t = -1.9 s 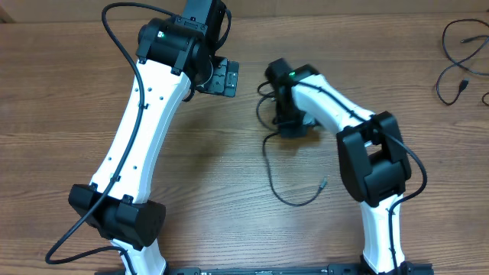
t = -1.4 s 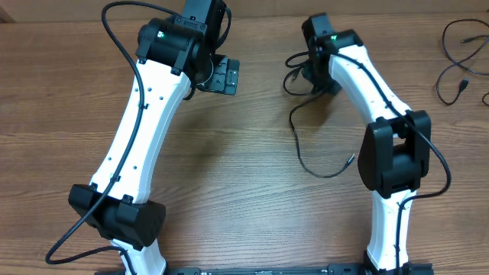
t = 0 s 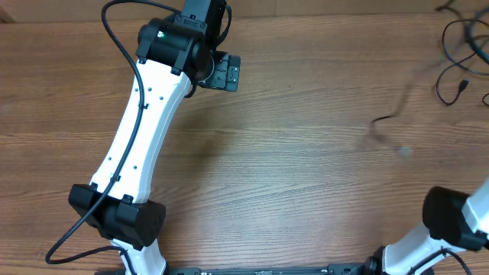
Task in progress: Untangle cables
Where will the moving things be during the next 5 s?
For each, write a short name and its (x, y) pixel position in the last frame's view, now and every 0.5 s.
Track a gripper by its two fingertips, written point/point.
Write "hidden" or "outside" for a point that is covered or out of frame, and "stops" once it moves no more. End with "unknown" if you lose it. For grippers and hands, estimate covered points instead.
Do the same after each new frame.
long black USB cable: (423, 86) (433, 122) (439, 144) (439, 144) (439, 144) (439, 144) (452, 157) (455, 158) (455, 158) (455, 158) hidden
robot's right gripper: outside outside outside (435, 81)/(444, 109) (393, 68)/(408, 91) (407, 118)/(407, 118) (439, 141)/(439, 141) (434, 136)/(434, 136) (396, 142)/(396, 142) (414, 168)/(414, 168) (431, 196)/(431, 196)

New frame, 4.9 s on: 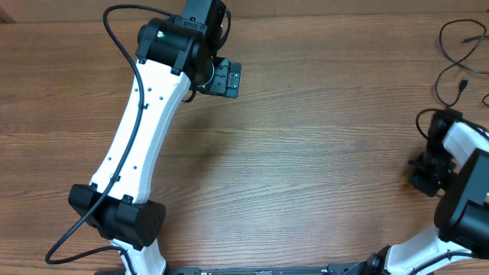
black cable with slim plugs: (462, 61) (462, 61) (462, 61) (462, 61) (462, 61) (462, 61) (462, 61) (461, 63) (460, 52) (458, 37) (474, 41)
robot's left gripper: (189, 82)/(231, 86) (189, 82)/(231, 87) (189, 81)/(231, 85) (190, 77)/(233, 81) (189, 80)/(232, 84) (190, 79)/(232, 83) stops
robot's right gripper: (425, 193)/(425, 193) (449, 194)/(449, 194) (443, 189)/(443, 189) (454, 107)/(454, 107) (427, 105)/(427, 105) (414, 89)/(439, 104) (424, 76)/(449, 83) (426, 92)/(426, 92) (452, 33)/(452, 33) outside outside

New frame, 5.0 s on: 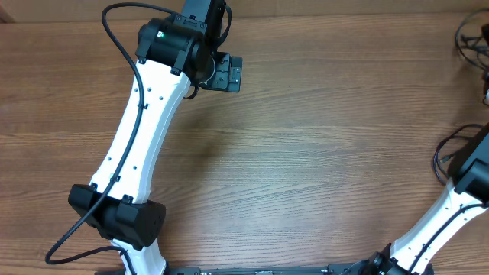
robot's right gripper: outside (485, 63)/(485, 63) (466, 47)/(478, 73) (462, 29)/(473, 62) outside outside outside outside outside outside outside

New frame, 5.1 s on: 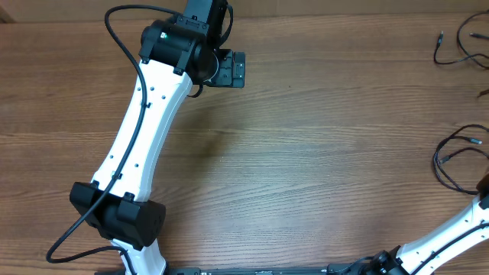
black cable with wide USB plug: (484, 93) (485, 89) (483, 90) (472, 87) stops
robot's left gripper: (196, 75)/(238, 75) (198, 73)/(239, 73) (198, 73)/(240, 73) (196, 72)/(238, 72) (191, 64)/(233, 65) (191, 65)/(233, 66) (191, 72)/(233, 75) (188, 81)/(230, 86) (196, 87)/(238, 92) stops
robot's right gripper: outside (486, 111)/(486, 114) (480, 65)/(482, 97) (485, 6)/outside (402, 10)/outside (414, 36)/outside (383, 115)/(441, 88) (349, 145)/(397, 122) (330, 157)/(375, 134) (328, 170)/(367, 155) (330, 181)/(368, 168)

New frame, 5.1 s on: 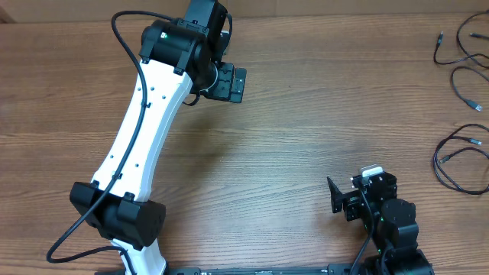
robot's left gripper: (197, 88)/(238, 93) (200, 66)/(242, 68) (187, 70)/(231, 74) (118, 139)/(162, 132) (117, 167)/(157, 158) stops
robot's right gripper: (330, 181)/(368, 168) (330, 181)/(368, 168) (330, 181)/(368, 169) (330, 181)/(368, 169) (330, 181)/(368, 169) (330, 181)/(368, 169) (330, 181)/(368, 169) (333, 183)/(371, 172) (336, 188)/(374, 177) (344, 165)/(386, 155) (339, 164)/(380, 153)

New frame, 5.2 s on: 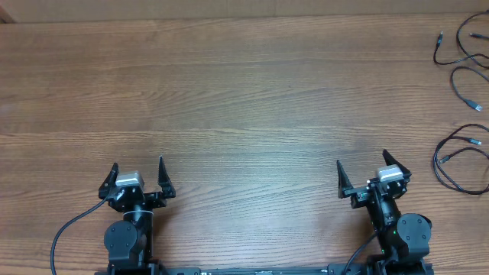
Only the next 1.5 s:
robot's right gripper: (341, 162)/(382, 152) (356, 154)/(401, 150) (360, 155)/(403, 156) (360, 155)/(403, 156)

